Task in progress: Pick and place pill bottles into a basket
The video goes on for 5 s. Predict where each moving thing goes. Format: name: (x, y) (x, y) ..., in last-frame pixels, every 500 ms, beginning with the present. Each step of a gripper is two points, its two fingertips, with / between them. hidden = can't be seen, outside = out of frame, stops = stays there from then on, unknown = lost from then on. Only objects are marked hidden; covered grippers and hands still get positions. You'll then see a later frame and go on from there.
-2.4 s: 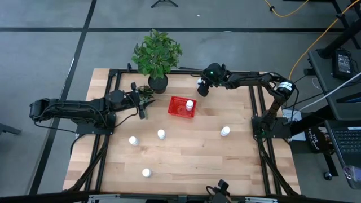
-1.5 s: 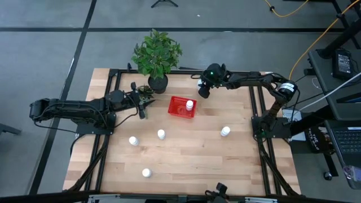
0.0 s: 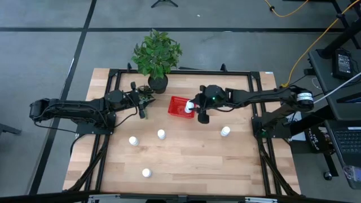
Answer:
robot's left gripper: (154, 93)/(156, 99) (154, 93)/(156, 99) (154, 93)/(156, 99) (154, 93)/(156, 99) (154, 93)/(156, 99) (154, 95)/(156, 101) (156, 106)/(156, 111) (156, 115)/(157, 120) (161, 127)/(162, 134) (162, 132)/(162, 139) (157, 133)/(158, 140)
robot's right gripper: (190, 109)/(190, 103) (188, 111)/(189, 106) (188, 114)/(188, 109) (187, 115)/(188, 110) (188, 116)/(188, 109) (188, 111)/(189, 102) (192, 105)/(193, 102) (193, 104)/(193, 103) (195, 111)/(195, 109) (197, 106)/(198, 103) (200, 107)/(201, 104)

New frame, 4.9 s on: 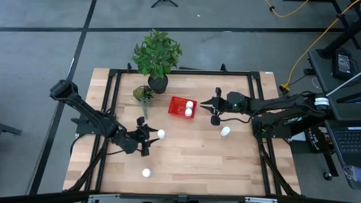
robot's left gripper: (158, 132)/(159, 139) (156, 133)/(156, 141) (156, 130)/(157, 137) (153, 129)/(155, 135) (158, 130)/(159, 136) (162, 132)/(162, 138) (163, 131)/(164, 138) (167, 132)/(167, 139) (166, 133)/(167, 140) (167, 134)/(166, 139) (166, 131)/(165, 136)

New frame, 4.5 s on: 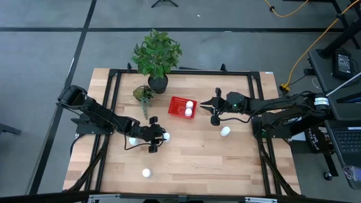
white pill bottle: (166, 138) (166, 129) (169, 119) (177, 105) (182, 102) stops
robot's left gripper: (167, 134)/(166, 139) (166, 131)/(165, 136) (169, 114)/(169, 120) (176, 100)/(176, 105) (182, 98)/(182, 103) (183, 99)/(182, 103) (183, 101)/(182, 105) (183, 101)/(183, 105) (184, 101)/(183, 106) (184, 100)/(183, 106) (185, 99)/(184, 105)
robot's right gripper: (200, 107)/(201, 104) (200, 107)/(201, 104) (200, 107)/(201, 104) (201, 101)/(201, 99) stops

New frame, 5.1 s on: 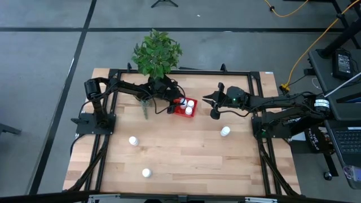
robot's left gripper: (185, 98)/(185, 105) (187, 97)/(186, 104) (175, 102)/(174, 106) (170, 112)/(170, 112) (164, 114)/(164, 114) (159, 117)/(159, 117) (155, 111)/(155, 111) stops
robot's right gripper: (203, 100)/(203, 98) (203, 100)/(203, 98) (203, 104)/(203, 101) (212, 116)/(212, 113) (222, 123)/(222, 123) (225, 122)/(225, 122) (226, 131)/(228, 127) (230, 136)/(233, 128) (229, 133)/(233, 125) (226, 133)/(231, 126) (225, 132)/(230, 126)

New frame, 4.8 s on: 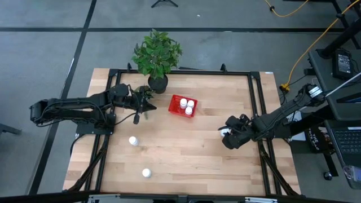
white pill bottle: (225, 131) (225, 131) (225, 131) (225, 131) (225, 131) (225, 131) (223, 131) (211, 124) (201, 114) (194, 109) (188, 106)
robot's right gripper: (224, 134)/(230, 127) (225, 133)/(231, 127) (223, 134)/(229, 128) (223, 133)/(228, 128) (224, 133)/(229, 129) (224, 133)/(228, 129) (223, 132)/(226, 128) (211, 125)/(213, 120) (201, 115)/(201, 110) (196, 112)/(197, 106) (188, 107)/(189, 102)

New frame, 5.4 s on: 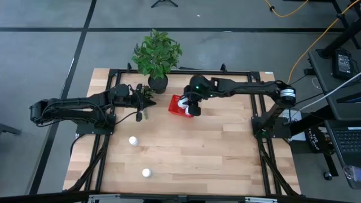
white pill bottle: (183, 103) (182, 105) (183, 109) stops
robot's right gripper: (184, 104)/(184, 99) (182, 107)/(182, 102) (183, 111)/(183, 105) (183, 112)/(183, 107) (183, 112)/(183, 107) stops

